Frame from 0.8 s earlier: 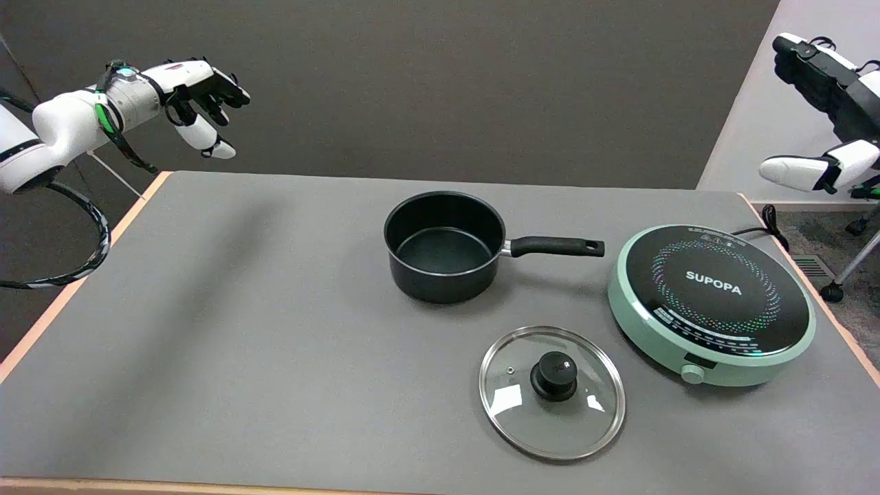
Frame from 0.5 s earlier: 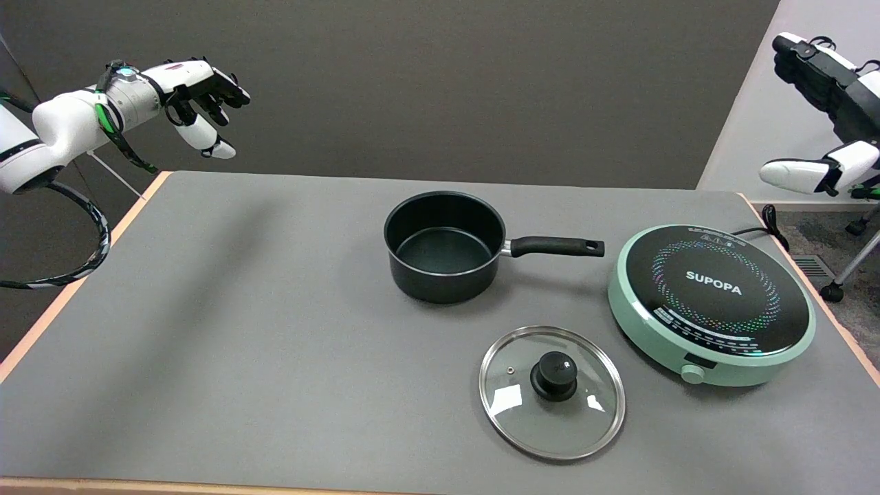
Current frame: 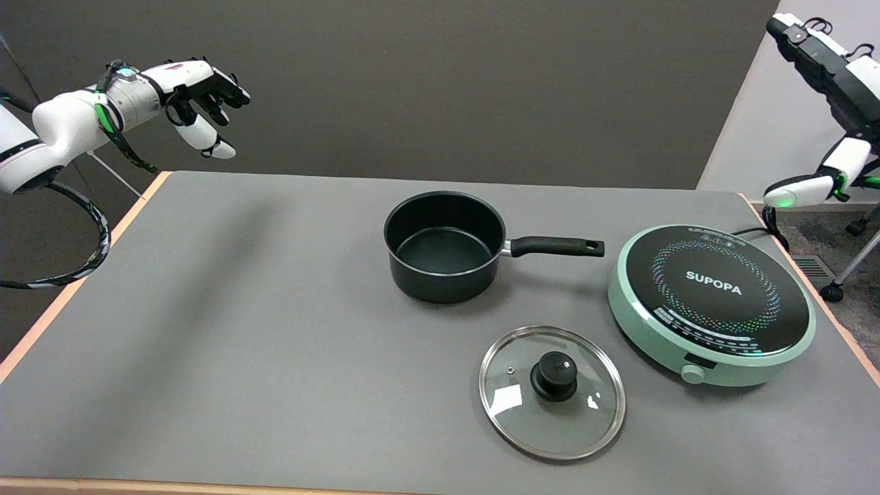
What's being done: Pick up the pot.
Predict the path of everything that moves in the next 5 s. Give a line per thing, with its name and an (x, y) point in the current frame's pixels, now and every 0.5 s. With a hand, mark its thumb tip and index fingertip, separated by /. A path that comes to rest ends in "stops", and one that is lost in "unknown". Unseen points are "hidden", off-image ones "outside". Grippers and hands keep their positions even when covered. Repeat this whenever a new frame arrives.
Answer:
right robot hand: (767, 198)/(770, 23) (701, 222)/(697, 55) (634, 247)/(624, 86) (568, 271)/(551, 117) (546, 299)/(533, 154) (534, 304)/(529, 165) (529, 305)/(526, 171) (525, 307)/(524, 178) (527, 307)/(530, 184) (532, 305)/(543, 189) (521, 302)/(536, 187)

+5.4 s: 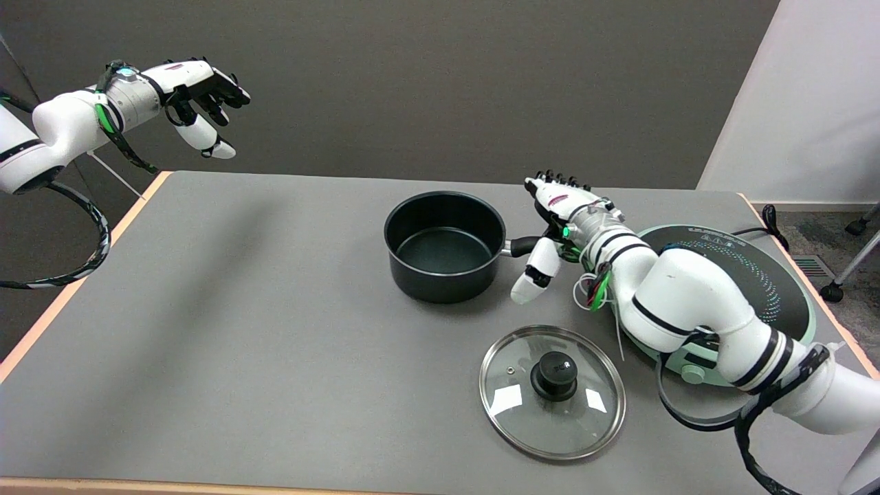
black saucepan with handle: (459, 246) (459, 246) (459, 246) (459, 246) (459, 246) (459, 246) (459, 246) (459, 242) (457, 235) (457, 228) (458, 219)
right robot hand: (516, 298)/(528, 183) (526, 301)/(542, 189) (525, 302)/(550, 196) (503, 295)/(539, 196) (491, 296)/(532, 202) (492, 300)/(533, 206) (496, 302)/(528, 220) (499, 303)/(525, 229) (501, 304)/(523, 234) (503, 295)/(523, 234) (506, 274)/(524, 228)

